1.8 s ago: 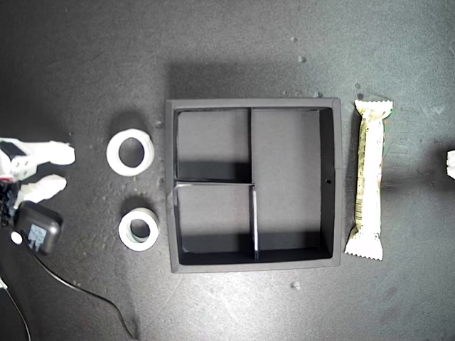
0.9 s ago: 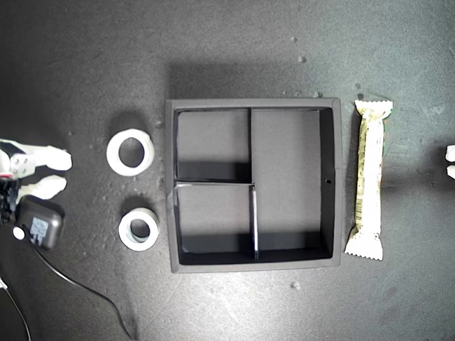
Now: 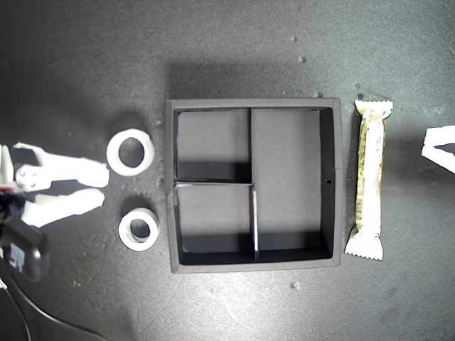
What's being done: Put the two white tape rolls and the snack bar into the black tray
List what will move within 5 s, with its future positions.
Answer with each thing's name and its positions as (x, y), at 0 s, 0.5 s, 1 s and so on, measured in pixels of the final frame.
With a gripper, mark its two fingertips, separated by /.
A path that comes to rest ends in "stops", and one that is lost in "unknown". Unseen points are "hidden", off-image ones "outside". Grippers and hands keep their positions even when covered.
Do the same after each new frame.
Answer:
wide-diameter white tape roll: (130, 152) (130, 152) (130, 150) (130, 149) (127, 149) (126, 146) (149, 145) (183, 141) (201, 139) (199, 139) (197, 148)
robot's left gripper: (103, 192)/(105, 185) (128, 186)/(136, 171) (127, 175)/(135, 160) (126, 181)/(133, 167) (114, 172)/(121, 158) (115, 163)/(116, 161) (139, 162)/(141, 160) (174, 156)/(175, 154) (189, 156)/(190, 154) (185, 156)/(186, 154) (183, 166)/(184, 164)
robot's right gripper: (419, 150)/(419, 150) (422, 156)/(422, 156) (422, 166)/(422, 166) (422, 168)/(422, 167) (423, 171)/(423, 170) (450, 176)/(451, 172) (429, 185)/(428, 167) (393, 203)/(388, 172) (405, 177)/(405, 150) (396, 199)/(386, 175) (387, 211)/(366, 198)

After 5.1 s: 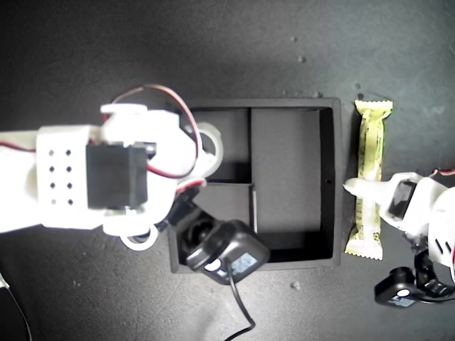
wide-diameter white tape roll: (197, 150) (200, 146) (232, 144) (220, 144) (208, 144) stops
small white tape roll: (139, 229) (139, 229) (139, 229) (139, 229) (139, 229) (139, 229) (139, 229) (139, 229) (133, 224) (125, 215) (198, 229)
yellow-green snack bar: (370, 180) (385, 178) (385, 208) (336, 207) (288, 205) (279, 200) (281, 195) stops
robot's left gripper: (183, 166)/(185, 164) (187, 164)/(188, 162) (214, 164)/(216, 163) (189, 163)/(190, 162) (173, 167)/(189, 146) (117, 258)/(130, 238) (127, 256)/(137, 237) (131, 267)/(140, 249) (128, 260)/(138, 242) (123, 227)/(124, 224) (191, 254)/(192, 252)
robot's right gripper: (381, 207)/(359, 193) (383, 183)/(377, 179) (381, 212)/(378, 210) (301, 256)/(298, 254) (326, 244)/(298, 232) (403, 180)/(383, 160) outside outside outside outside (442, 173)/(442, 172)

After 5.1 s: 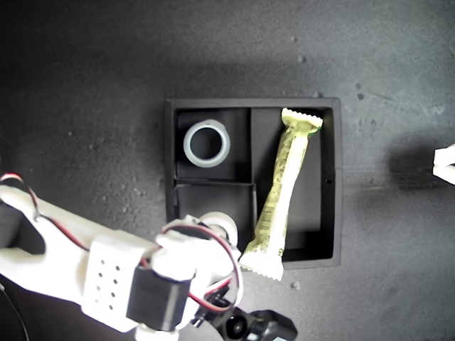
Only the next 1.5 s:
small white tape roll: (216, 233) (218, 215) stops
robot's left gripper: (203, 251)/(204, 249) (198, 242)/(214, 218) (80, 207)/(81, 204) (66, 179)/(66, 178)
robot's right gripper: (435, 171)/(435, 171) (431, 170)/(431, 170) (428, 159)/(428, 158) (446, 157)/(446, 156)

